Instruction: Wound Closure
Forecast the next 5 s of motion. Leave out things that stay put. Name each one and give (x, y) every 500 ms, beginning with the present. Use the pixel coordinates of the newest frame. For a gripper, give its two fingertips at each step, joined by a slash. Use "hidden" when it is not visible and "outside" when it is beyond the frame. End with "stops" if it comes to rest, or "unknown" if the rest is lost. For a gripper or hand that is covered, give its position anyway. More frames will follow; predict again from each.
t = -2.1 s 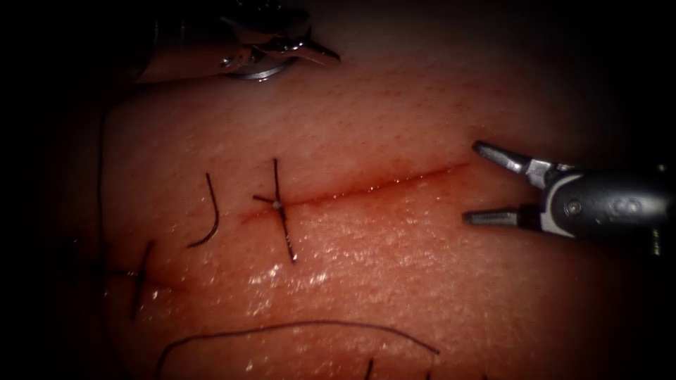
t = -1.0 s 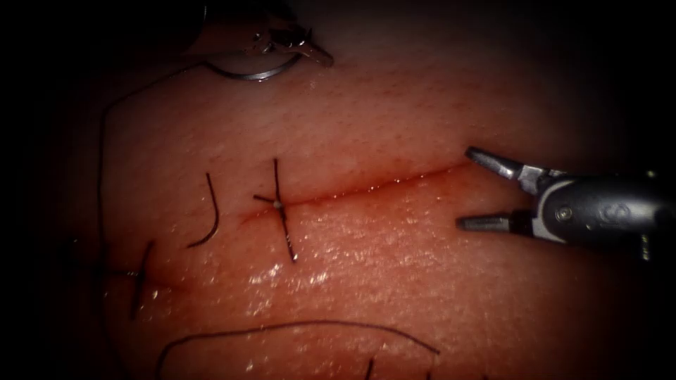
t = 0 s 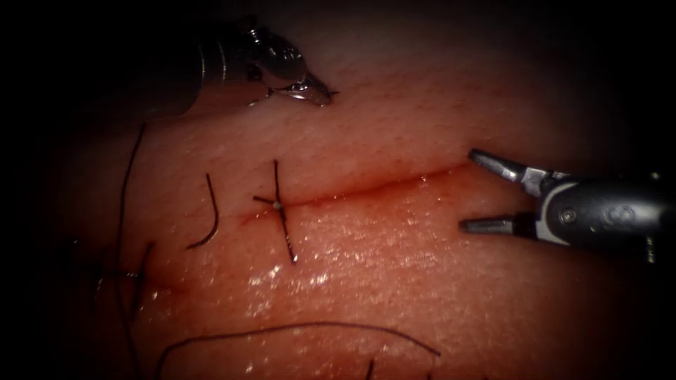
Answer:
curved suture needle: (274, 87) (295, 97) (302, 133) (290, 175) (286, 194) (286, 203) (285, 205) (287, 209) (303, 205) (344, 185) (399, 152)
black suture thread: (117, 260) (122, 224) (129, 217) (136, 227) (139, 233) (139, 234) (139, 234) (140, 235) (146, 233) (157, 222) (164, 208)
left gripper: (330, 102)/(331, 97) (362, 141)/(362, 128) (370, 197)/(372, 180) (332, 263)/(337, 243) (316, 290)/(322, 271) (313, 301)/(320, 282) (312, 305)/(319, 285) (313, 309)/(320, 290) (290, 328)/(308, 257) (284, 327)/(308, 209) (363, 260)/(361, 222)
right gripper: (469, 154)/(459, 226) (470, 140)/(464, 215) (463, 132)/(456, 193) (382, 156)/(389, 201) (322, 161)/(331, 199) (293, 157)/(299, 193) (266, 161)/(272, 196) (253, 174)/(257, 198) (265, 176)/(268, 188) (308, 144)/(311, 160) (364, 102)/(367, 119)

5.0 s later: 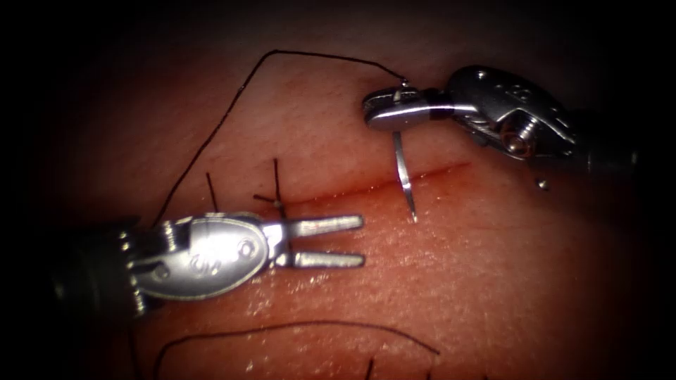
curved suture needle: (399, 152) (380, 135) (361, 118) (342, 101) (339, 102) (342, 120) (349, 152) (348, 170) (347, 186) (349, 193) (352, 191)
black suture thread: (164, 208) (156, 210) (149, 213) (142, 215) (140, 216) (139, 224) (139, 237) (138, 245) (138, 251) stops
left gripper: (363, 260)/(361, 222) (365, 247)/(363, 219) (367, 234)/(365, 216) (369, 222)/(367, 213) (367, 236)/(359, 204) (353, 265)/(339, 213) (329, 284)/(325, 256) (329, 285)/(326, 262) (328, 282)/(326, 266) stops
right gripper: (364, 102)/(367, 119) (346, 88)/(347, 106) (327, 74)/(328, 93) (308, 59)/(308, 80) (306, 60)/(306, 82) (312, 84)/(312, 105) (324, 118)/(322, 138) (322, 137)/(320, 157) (321, 154)/(319, 175) (324, 163)/(322, 185) (327, 161)/(325, 185)

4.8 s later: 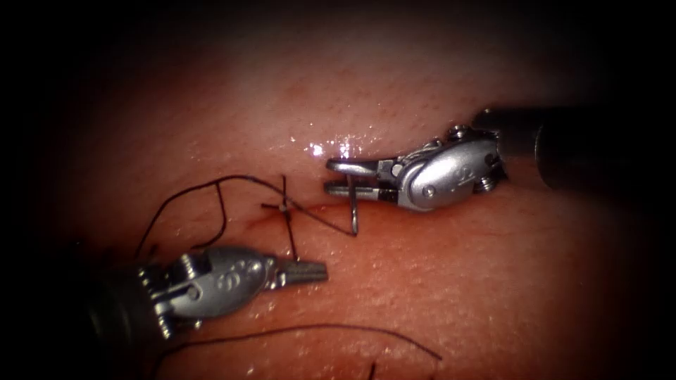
curved suture needle: (353, 194) (350, 188) (346, 187) (346, 180) (348, 178) (349, 177) (351, 176) (350, 173) (350, 170) (339, 166) (326, 156)
black suture thread: (139, 253) (140, 251) (141, 249) (143, 246) (144, 246) (144, 246) (145, 247) (145, 245) (144, 243) (143, 238) (142, 230)
left gripper: (326, 277)/(325, 268) (328, 277)/(327, 268) (329, 274)/(328, 266) (338, 264)/(336, 254) (346, 258)/(344, 248) (353, 253)/(351, 243) (359, 249)/(357, 240) (358, 250)/(357, 240) (360, 252)/(359, 242) (362, 251)/(361, 240) (362, 258)/(361, 248)
right gripper: (327, 165)/(325, 188) (326, 158)/(325, 182) (322, 161)/(321, 183) (323, 156)/(322, 176) (332, 152)/(333, 183) (344, 148)/(346, 195) (349, 143)/(353, 198) (332, 134)/(331, 170) (325, 135)/(322, 156) (308, 125)/(309, 144) (287, 107)/(287, 121)

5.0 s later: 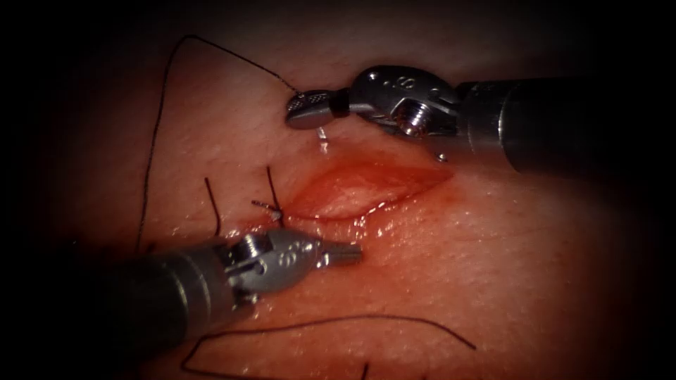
curved suture needle: (326, 156) (328, 153) (328, 163) (329, 178) (325, 177) (330, 178) (338, 179) (339, 167) (341, 196) (342, 205) (348, 192)
black suture thread: (142, 230) (143, 230) (140, 239) (140, 240) (143, 238) (144, 236) (145, 236) (147, 242) (147, 248) (149, 245) (154, 238)
left gripper: (362, 258)/(361, 248) (361, 259)/(360, 249) (357, 261)/(356, 251) (354, 265)/(352, 255) (350, 264)/(349, 253) (350, 264)/(349, 254) (349, 265)/(348, 255) (349, 265)/(348, 255) (348, 267)/(347, 256) (343, 267)/(341, 247) (348, 267)/(346, 225)
right gripper: (287, 107)/(287, 121) (289, 97)/(288, 111) (288, 126)/(287, 133) (290, 141)/(289, 151) (274, 119)/(273, 155) (293, 108)/(288, 156) (312, 105)/(305, 149) (301, 103)/(296, 119) (299, 140)/(296, 149) (321, 126)/(313, 157) (351, 104)/(350, 137)

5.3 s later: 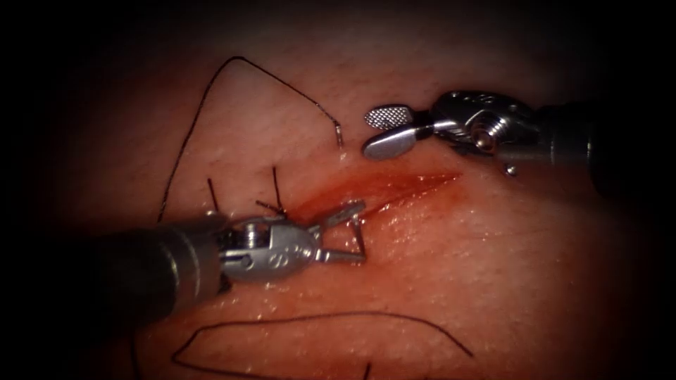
curved suture needle: (350, 192) (349, 191) (352, 210) (352, 250) (348, 192) (340, 163) (337, 156) (359, 181) (381, 205) (395, 214) (405, 211)
black suture thread: (156, 236) (159, 236) (151, 248) (169, 243) (256, 241) (298, 232) (320, 224) stops
left gripper: (364, 259)/(363, 206) (382, 243)/(386, 226) (375, 251)/(372, 235) (382, 289)/(382, 272) (381, 259)/(381, 234) (377, 240)/(376, 214) (377, 235)/(376, 211) (395, 261)/(395, 239) (413, 286)/(414, 267) (406, 310)/(403, 256) (382, 333)/(372, 220)
right gripper: (365, 117)/(362, 151) (375, 131)/(375, 149) (386, 150)/(386, 164) (388, 163)/(387, 173) (407, 182)/(406, 190) (419, 177)/(421, 198) (421, 170)/(427, 202) (397, 175)/(404, 203) (373, 180)/(380, 203) (368, 180)/(373, 198) (377, 177)/(377, 188)

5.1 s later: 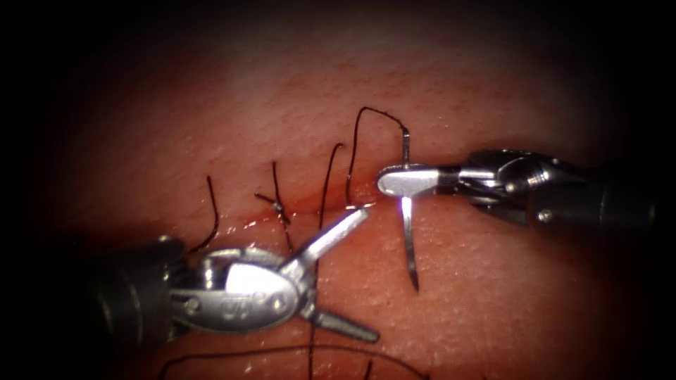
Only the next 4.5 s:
curved suture needle: (407, 210) (416, 206) (414, 212) (388, 224) (363, 161) (361, 154) (354, 186) (352, 197) (351, 193) (345, 187)
black suture thread: (322, 227) (322, 218) (306, 222) (304, 228) (301, 227) (298, 224) (298, 225) (295, 224) (292, 222) (287, 220)
left gripper: (377, 338)/(365, 212) (357, 210)/(355, 199) (341, 217)/(340, 209) (332, 213)/(330, 207) (333, 222)/(334, 212) (317, 234)/(331, 199) (316, 235)/(331, 199) (313, 233)/(329, 195) (327, 255)/(324, 205) (365, 301)/(356, 261)
right gripper: (378, 176)/(378, 186) (391, 146)/(391, 163) (389, 154)/(391, 174) (361, 167)/(363, 189) (342, 106)/(342, 129) (343, 109)/(342, 131) (333, 153)/(331, 175) (334, 168)/(331, 190) (335, 164)/(333, 185) (327, 142)/(326, 164)

